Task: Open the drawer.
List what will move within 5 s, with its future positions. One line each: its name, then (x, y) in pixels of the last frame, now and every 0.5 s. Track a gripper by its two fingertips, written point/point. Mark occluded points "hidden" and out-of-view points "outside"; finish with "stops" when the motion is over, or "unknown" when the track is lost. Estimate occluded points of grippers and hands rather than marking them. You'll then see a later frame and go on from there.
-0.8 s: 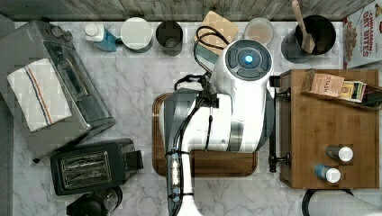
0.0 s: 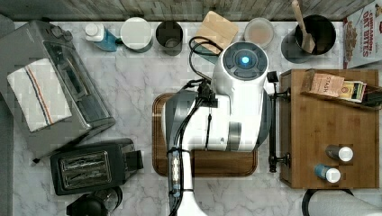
wooden drawer with black handle: (319, 128) (319, 128) (319, 128) (319, 128) (319, 128) (319, 128) (319, 128) (319, 128) (318, 128) (311, 128) (294, 128)
gripper: (237, 112)/(211, 96) (252, 113)/(224, 112) (286, 117)/(258, 113) (299, 123)/(271, 119) (290, 122)/(263, 120) (286, 122)/(260, 120) (281, 130)/(257, 127) (281, 130)/(256, 127) (276, 126)/(252, 122) (268, 126)/(245, 122) (249, 126)/(226, 125)

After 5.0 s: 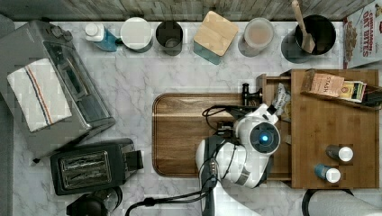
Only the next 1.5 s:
wooden drawer with black handle: (294, 128) (271, 128) (265, 129) (264, 129)
small bag of chips: (295, 107) (272, 107) (266, 107) (266, 107)
pale wrapped snack bar: (302, 146) (279, 146) (274, 146) (273, 146)
gripper: (249, 126)/(226, 125) (223, 125)/(200, 128) (218, 127)/(194, 129) (218, 128)/(195, 129)

